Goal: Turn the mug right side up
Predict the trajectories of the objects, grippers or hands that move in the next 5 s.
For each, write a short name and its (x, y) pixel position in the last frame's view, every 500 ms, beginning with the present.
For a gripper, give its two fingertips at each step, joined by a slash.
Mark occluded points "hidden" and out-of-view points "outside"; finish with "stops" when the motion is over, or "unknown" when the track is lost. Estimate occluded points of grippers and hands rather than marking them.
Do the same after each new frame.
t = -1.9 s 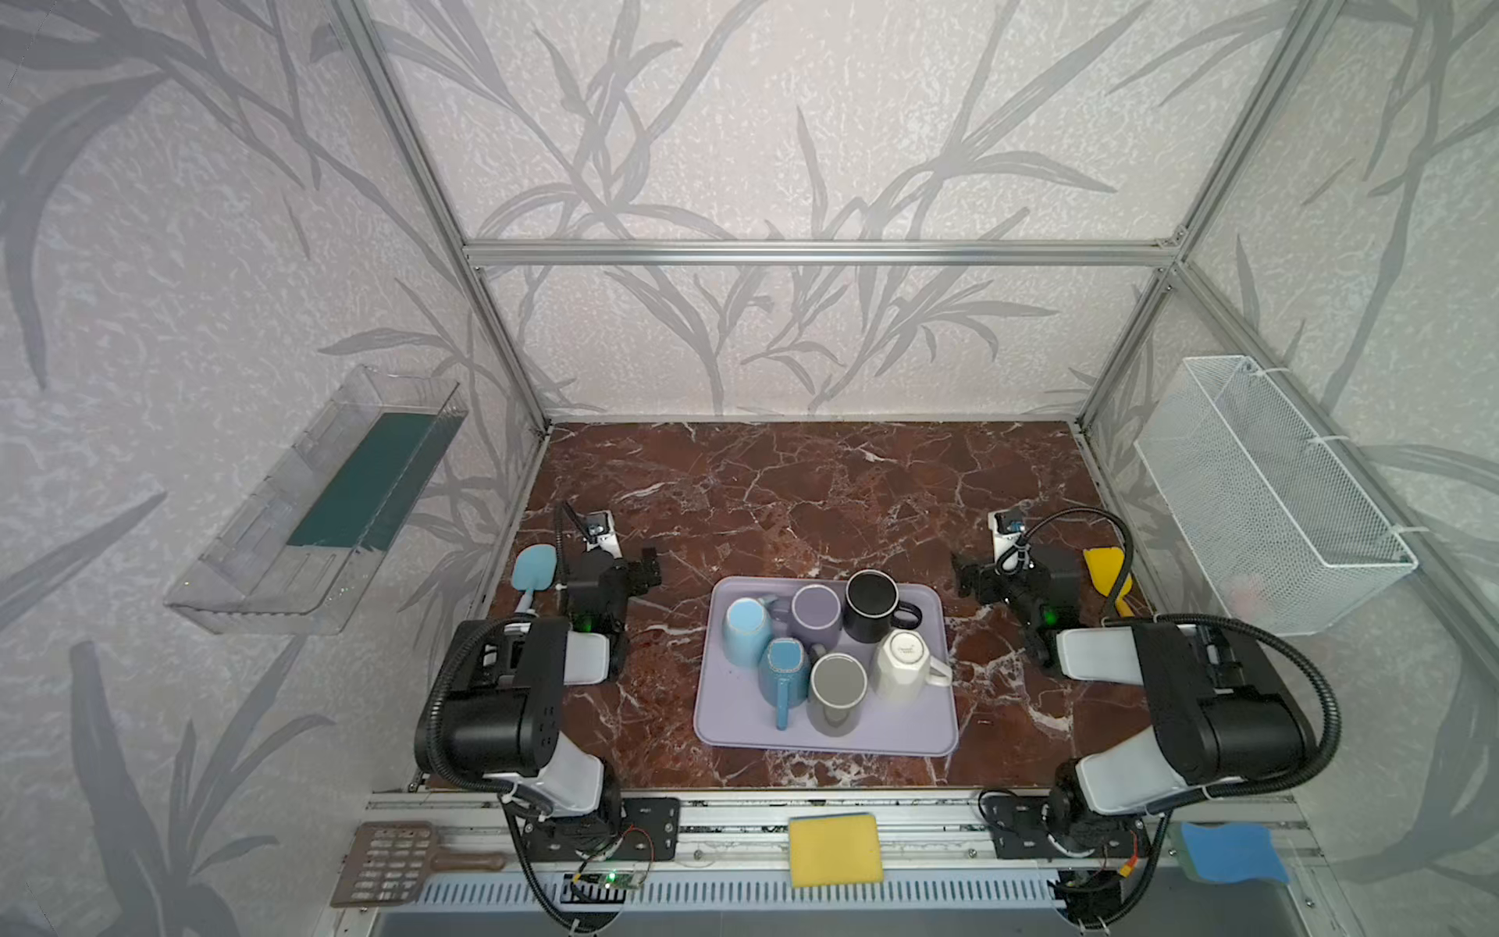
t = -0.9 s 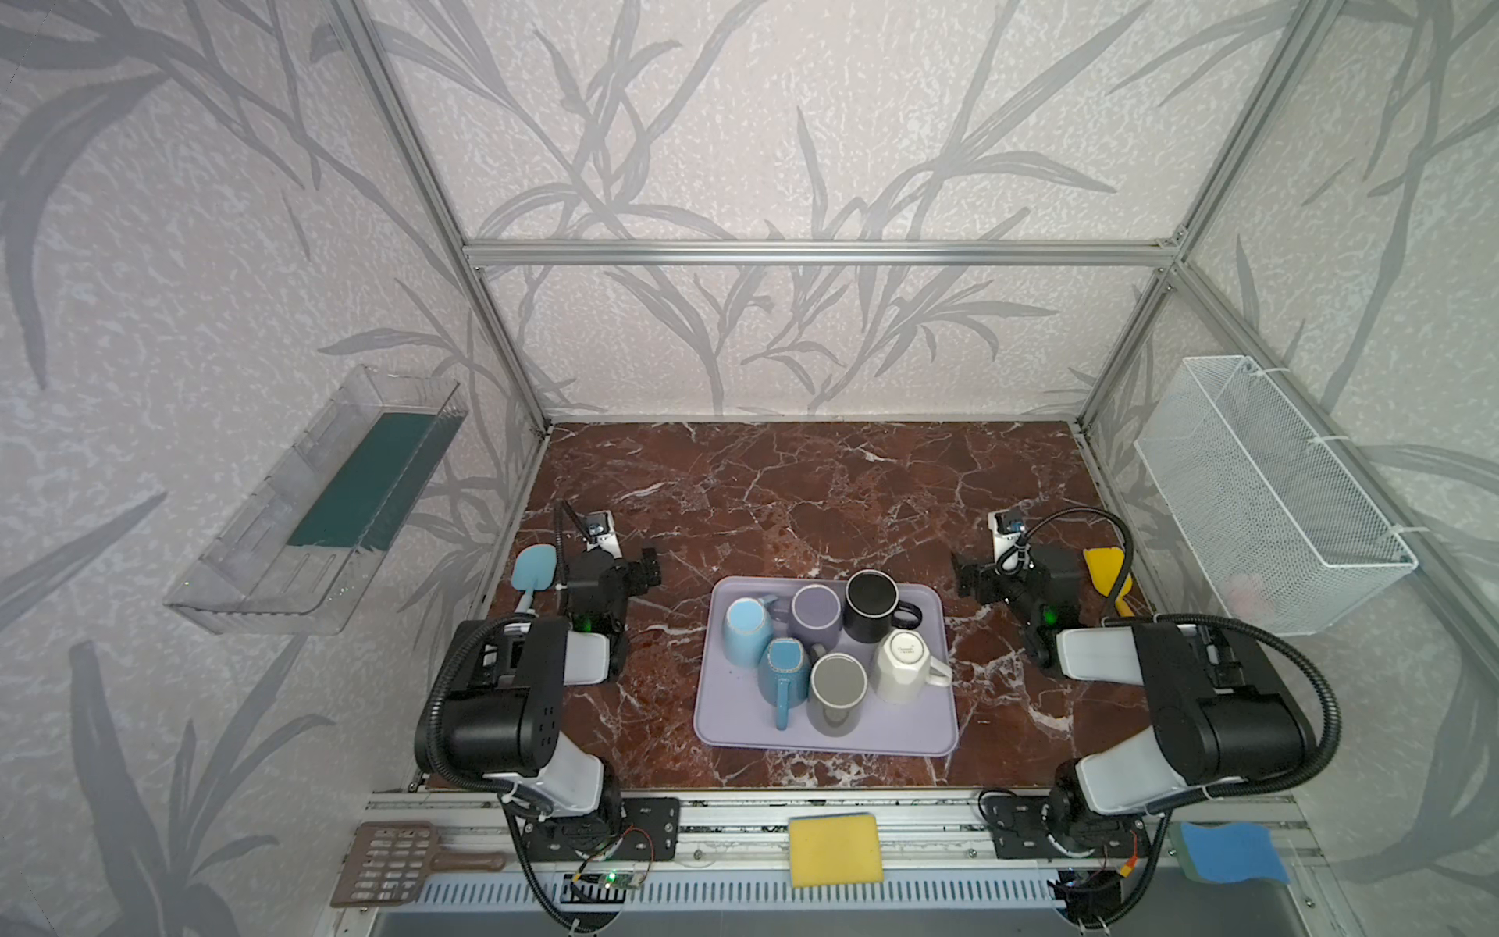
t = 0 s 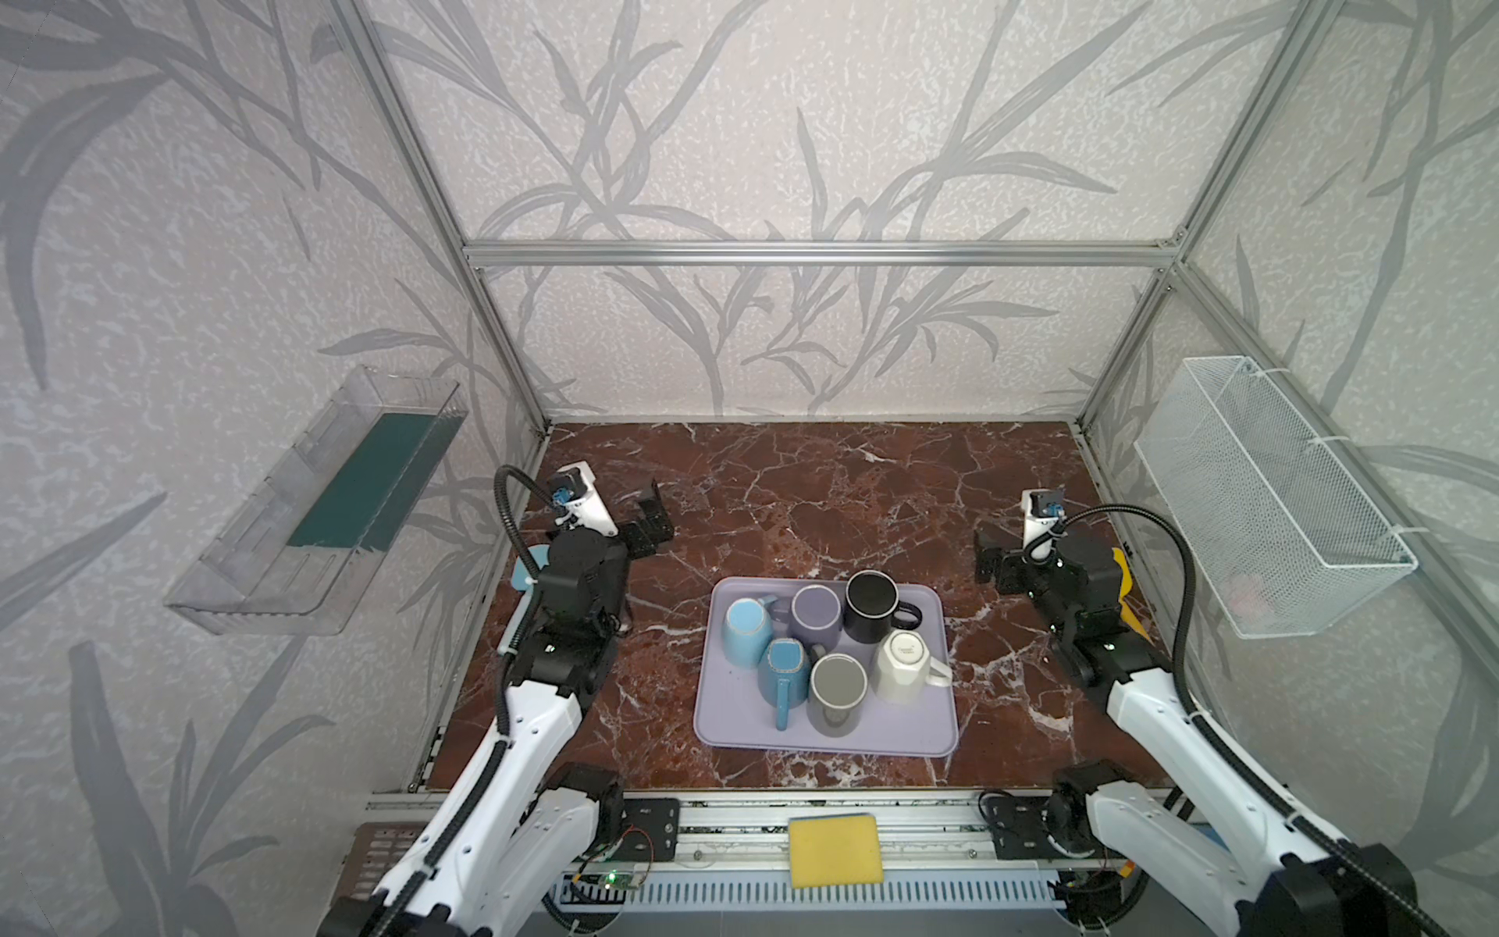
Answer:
robot's left gripper: (585, 497)/(648, 480) (618, 530)/(677, 515) (629, 539)/(688, 526) (630, 539)/(689, 527) (631, 539)/(690, 528) (630, 539)/(690, 528) (630, 539)/(690, 528) (630, 538)/(689, 528) (630, 538)/(690, 528) (635, 539)/(693, 529) (644, 540)/(701, 533)
robot's right gripper: (978, 532)/(1041, 528) (920, 577)/(970, 559) (892, 642)/(936, 618) (892, 683)/(938, 659) (892, 681)/(940, 658) (892, 689)/(929, 671) (903, 696)/(926, 685) (914, 705)/(933, 694) (913, 695)/(931, 684) stops

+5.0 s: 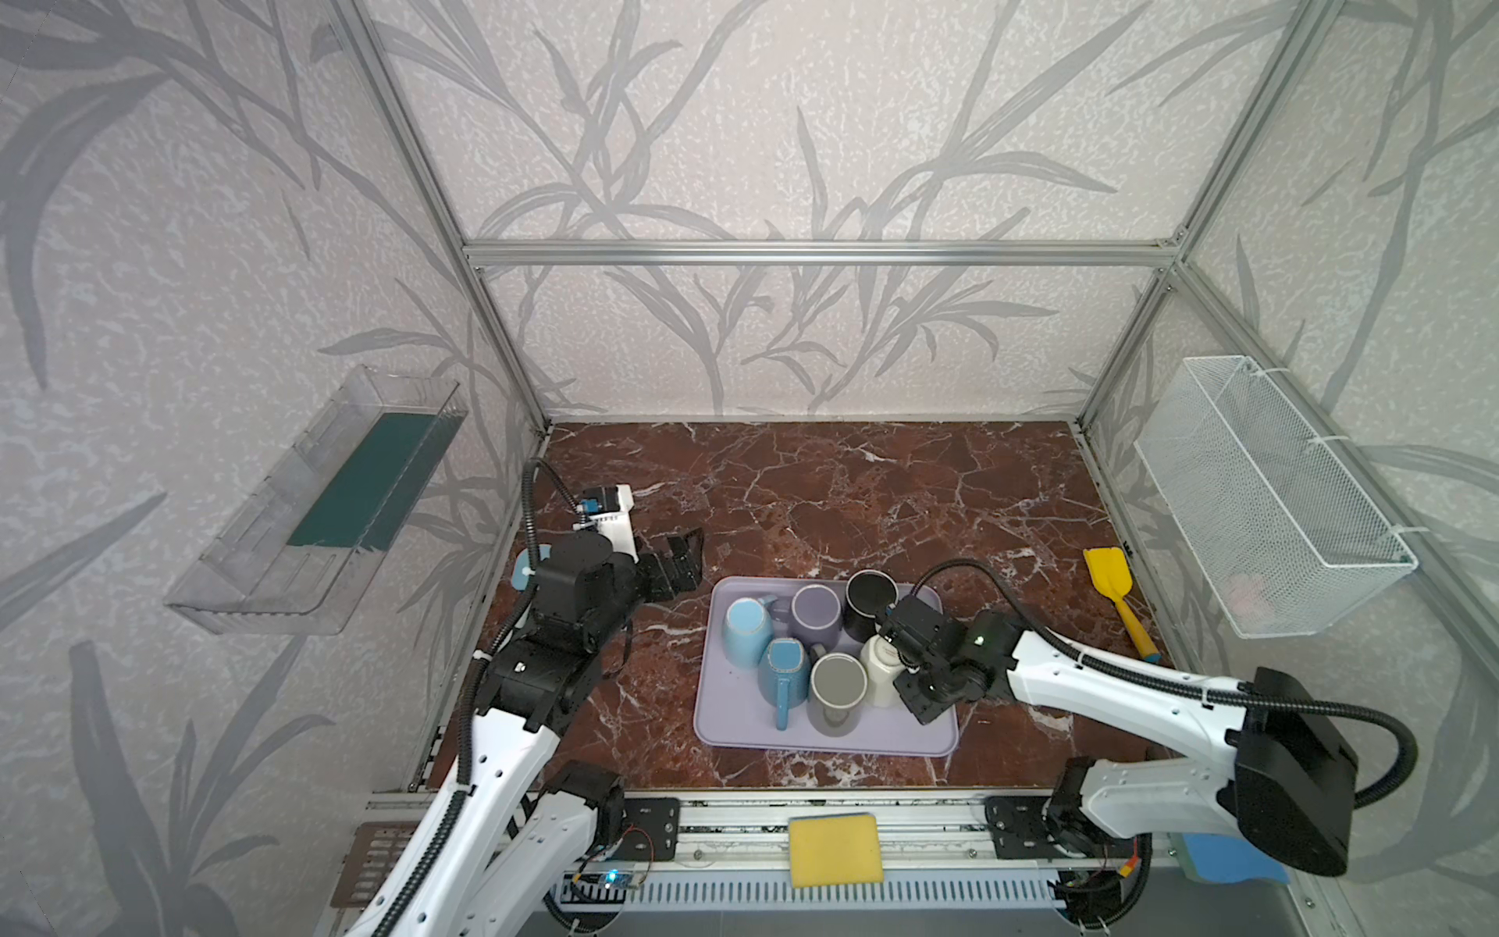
white mug: (885, 670) (885, 665) (888, 658) (892, 635) (876, 569) (848, 501) (829, 457) (817, 437) (806, 435) (794, 436) (794, 431)
robot's left gripper: (644, 540)/(701, 533) (643, 539)/(701, 532) (638, 538)/(697, 531) (640, 534)/(698, 528) (669, 535)/(720, 532) (699, 524)/(741, 523) (741, 520)/(769, 521) (771, 503)/(787, 505) (778, 484)/(788, 492) (784, 478)/(790, 483) (786, 476)/(788, 478)
robot's right gripper: (911, 696)/(924, 686) (911, 692)/(920, 685) (914, 690)/(923, 682) (918, 666)/(927, 659) (893, 604)/(902, 600) (855, 538)/(862, 535) (829, 496)/(833, 494) (814, 476)/(816, 475) (804, 476)/(805, 475) (788, 478)/(789, 476) (789, 473)/(789, 471)

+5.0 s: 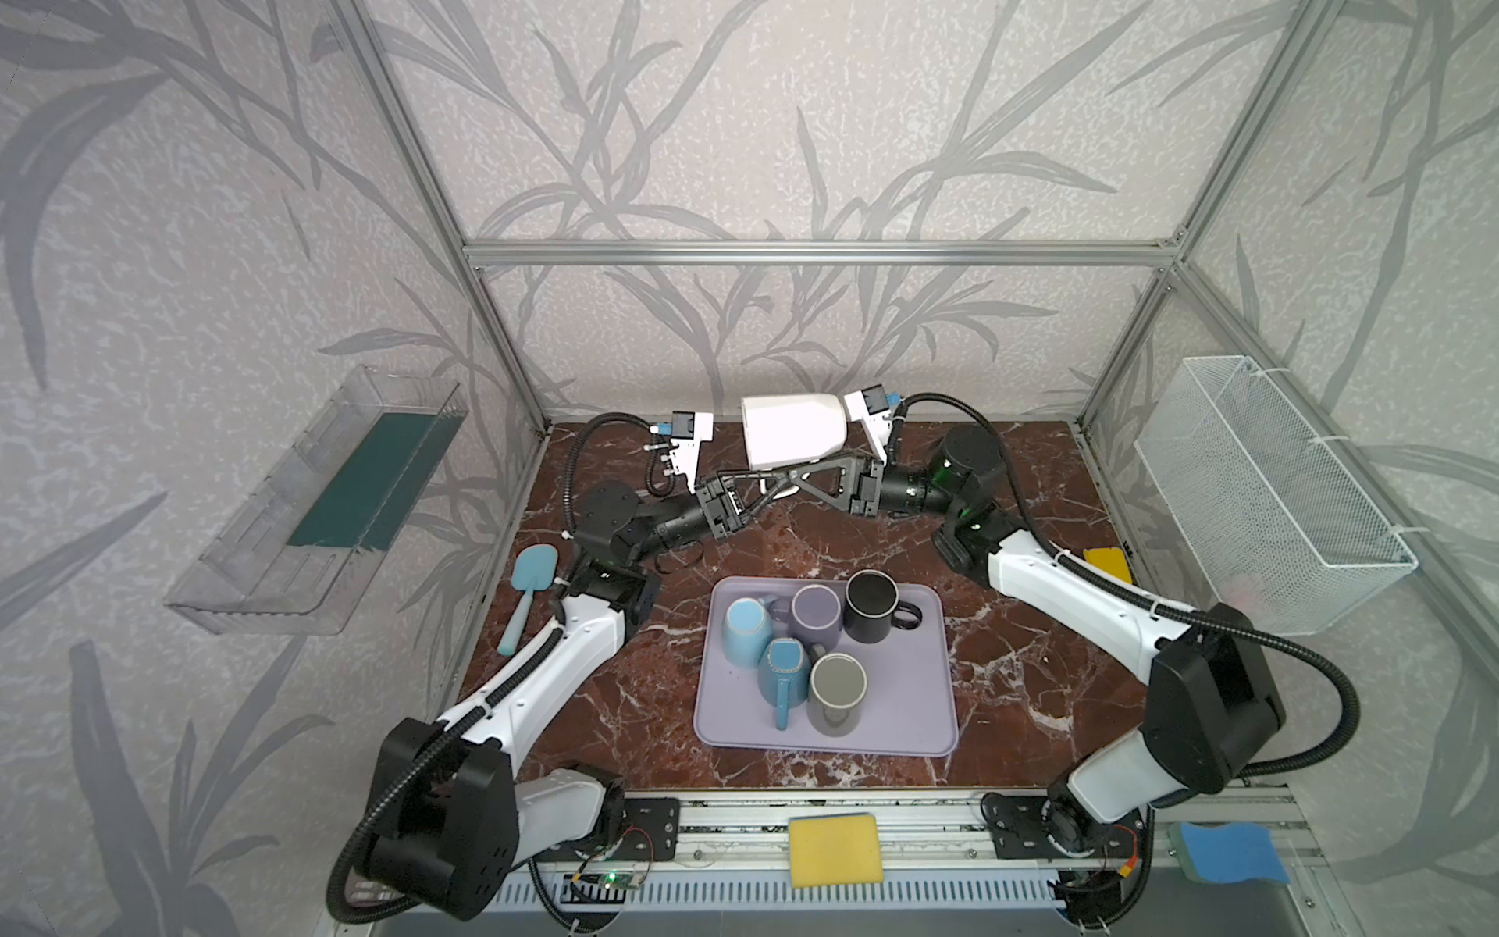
white mug: (794, 431) (794, 431) (787, 436) (782, 442) (778, 447) (757, 452) (721, 466) (717, 473) (698, 492) stops
robot's left gripper: (786, 476)/(788, 478) (785, 475)/(786, 477) (780, 479)/(781, 480) (776, 483)/(778, 483) (772, 486)/(774, 486) (753, 489)/(756, 488) (725, 498)/(728, 495) (718, 496)/(722, 494) (699, 515)/(705, 513) stops
robot's right gripper: (789, 473)/(789, 471) (789, 473)/(789, 472) (789, 472)/(788, 468) (789, 478)/(790, 473) (791, 484)/(794, 481) (815, 493)/(821, 492) (850, 505)/(858, 502) (868, 518)/(877, 519) (879, 526)/(888, 525) stops

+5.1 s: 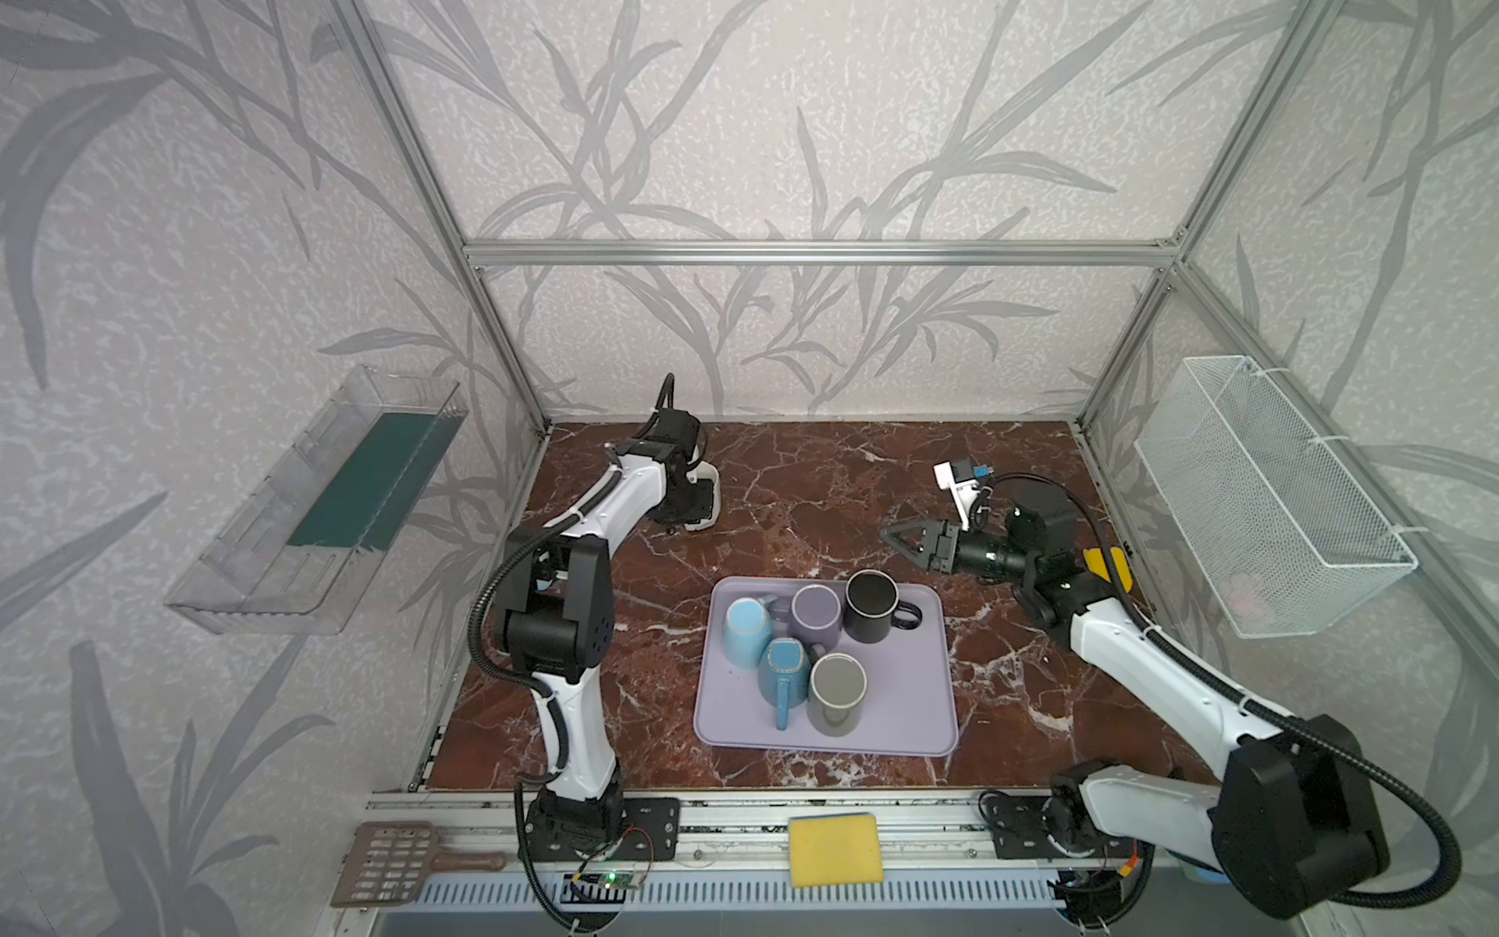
robot's left gripper: (691, 514)/(697, 514) (693, 512)/(700, 512) (696, 510)/(702, 510) (694, 510)/(705, 510) (691, 508)/(708, 508) (688, 504)/(705, 504) (687, 497)/(706, 498) (700, 535)/(719, 536) (689, 551)/(711, 551) stops
robot's right gripper: (881, 532)/(890, 533) (881, 535)/(891, 535) (881, 537)/(892, 537) (882, 538)/(892, 537) (883, 538)/(894, 537) (892, 554)/(907, 551) (899, 573)/(919, 569) (888, 608)/(915, 598) (884, 618)/(920, 602) (877, 624)/(912, 604) (881, 624)/(903, 611)

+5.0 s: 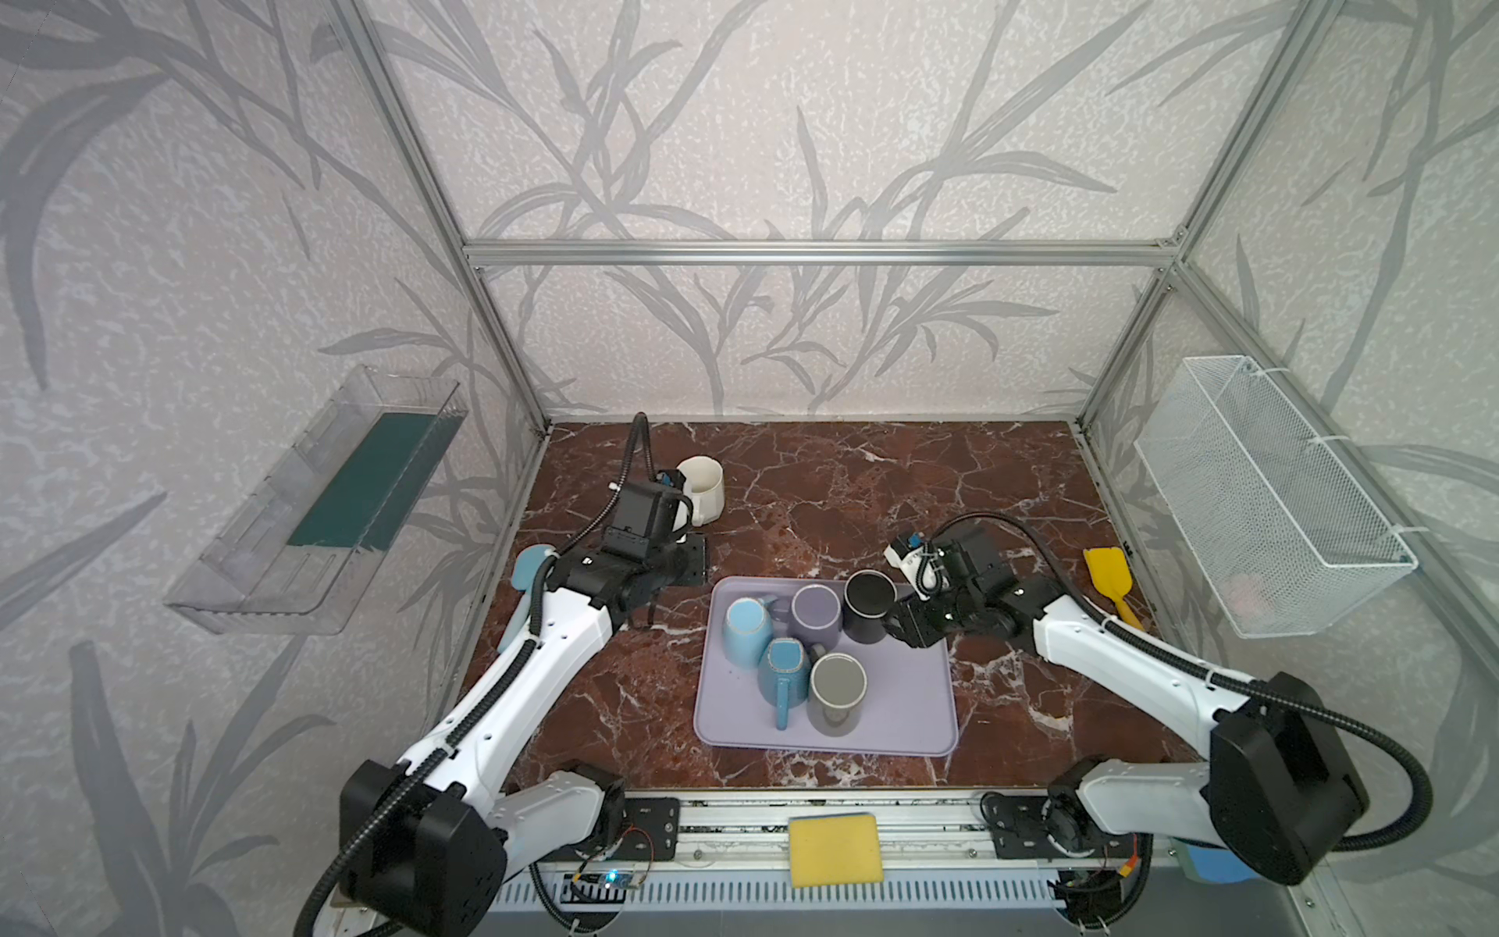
black mug: (874, 607) (873, 609) (871, 609) (871, 609) (871, 609) (872, 607) (873, 605) (880, 596) (884, 578) (888, 560) (861, 525)
robot's left gripper: (686, 551)/(708, 552) (685, 551)/(707, 552) (685, 551)/(707, 552) (685, 553)/(707, 554) (684, 555)/(706, 555) (684, 555)/(706, 556) (684, 555)/(706, 556) (686, 555)/(707, 556) (688, 553)/(709, 554) (704, 550)/(724, 550) (738, 541)/(756, 541)
robot's right gripper: (881, 624)/(902, 612) (884, 632)/(901, 622) (881, 631)/(903, 617) (885, 633)/(904, 620) (885, 633)/(901, 622) (888, 635)/(902, 625) (891, 632)/(899, 625) (895, 623)/(904, 617) (898, 610)/(908, 604) (899, 582)/(907, 578) (873, 550)/(880, 548)

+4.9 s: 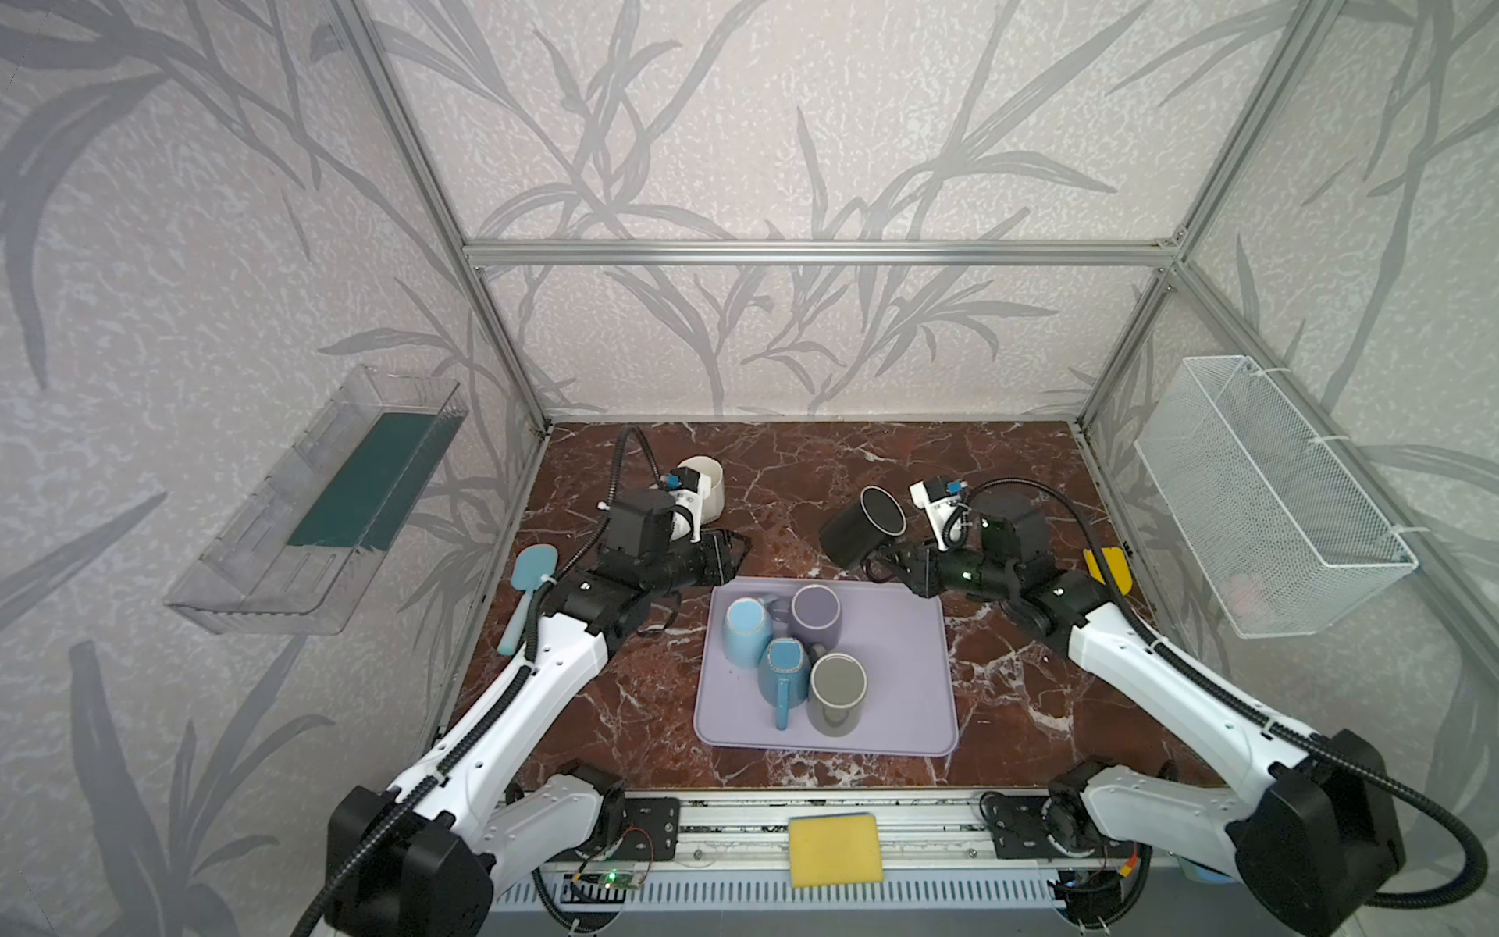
black mug: (864, 529) (843, 494) (829, 471) (817, 455) (806, 452) (805, 446) (801, 450) (802, 451) (803, 454) (795, 464) (789, 476)
robot's left gripper: (733, 545)/(752, 544) (767, 534)/(782, 533) (793, 518)/(804, 518) (809, 507)/(816, 506) (815, 498)/(820, 496) (817, 489)/(819, 488) (818, 488)/(819, 488) (817, 490)/(818, 490) (813, 493)/(814, 492) (805, 506)/(808, 504) (788, 514)/(793, 513)
robot's right gripper: (877, 554)/(884, 552) (857, 521)/(862, 520) (844, 498)/(848, 498) (837, 481)/(839, 480) (825, 481)/(826, 481) (822, 477)/(823, 476) (814, 484)/(815, 482) (812, 488)/(815, 485) (823, 493)/(829, 488) (854, 505)/(865, 504) (880, 530)/(895, 529)

